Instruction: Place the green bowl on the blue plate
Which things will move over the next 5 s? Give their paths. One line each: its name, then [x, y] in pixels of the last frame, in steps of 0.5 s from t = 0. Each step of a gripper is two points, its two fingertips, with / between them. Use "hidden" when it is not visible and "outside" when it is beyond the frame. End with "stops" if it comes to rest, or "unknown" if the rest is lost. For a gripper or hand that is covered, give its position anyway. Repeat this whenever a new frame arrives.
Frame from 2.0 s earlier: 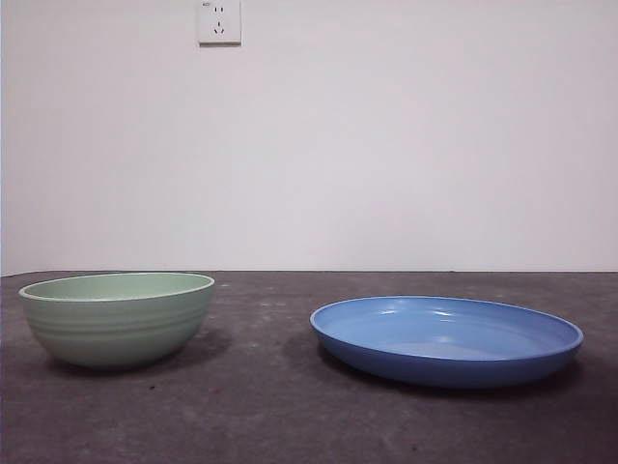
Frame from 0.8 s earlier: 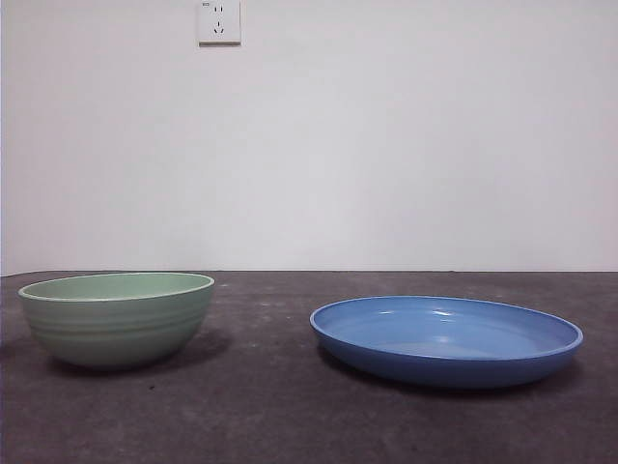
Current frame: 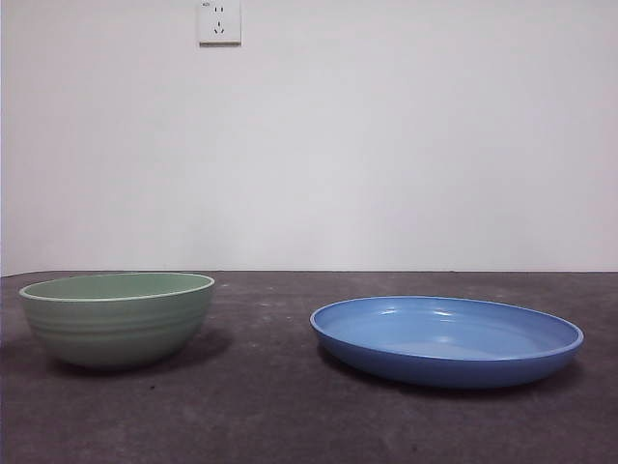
green bowl: [117, 319] [117, 319] [117, 319] [117, 319] [117, 319] [117, 319] [120, 315] [127, 308] [159, 263] [289, 240] [440, 285]
left gripper: outside outside [43, 20]/[111, 0] [22, 130]/[108, 51] [3, 254]/[102, 213] [9, 318]/[104, 284] [27, 317]/[85, 297] [48, 305]/[67, 301] [89, 246]/[102, 244] [220, 227]/[230, 226] [363, 273]/[373, 271]
right gripper: outside outside [502, 0]/[555, 14] [502, 0]/[555, 14] [502, 0]/[555, 14] [502, 0]/[555, 14] [502, 0]/[555, 14] [502, 0]/[555, 14] [504, 0]/[557, 14] [513, 0]/[566, 7] outside

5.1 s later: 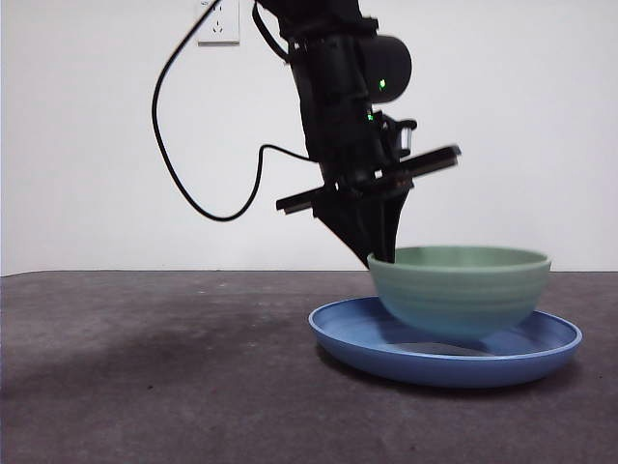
green bowl: [459, 291] [451, 306] [449, 309] [449, 310] [449, 310] [449, 310] [449, 310] [449, 310] [449, 310] [449, 310] [422, 274]
blue plate: [446, 341] [446, 341] [446, 341] [446, 341] [446, 341] [446, 341] [446, 341] [446, 341] [446, 341] [446, 343] [421, 306]
left gripper: [380, 278]/[390, 276] [348, 260]/[380, 252] [297, 201]/[374, 182] [234, 70]/[323, 24] outside outside outside outside outside outside outside
right gripper: outside outside outside outside outside outside [560, 130]/[616, 174] [559, 235]/[607, 272] [540, 297]/[587, 327] [536, 342]/[556, 343] [504, 301]/[519, 300]

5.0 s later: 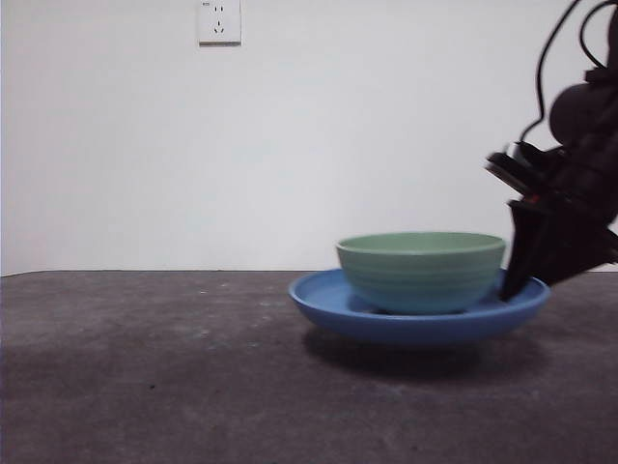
green bowl: [421, 273] [342, 288] [299, 316] stops
blue plate: [420, 304] [335, 320] [289, 351] stops
right gripper: [503, 299]/[518, 298] [430, 316]/[444, 315] [392, 339]/[412, 343] [400, 277]/[443, 300] [425, 140]/[495, 172] outside outside outside outside outside outside

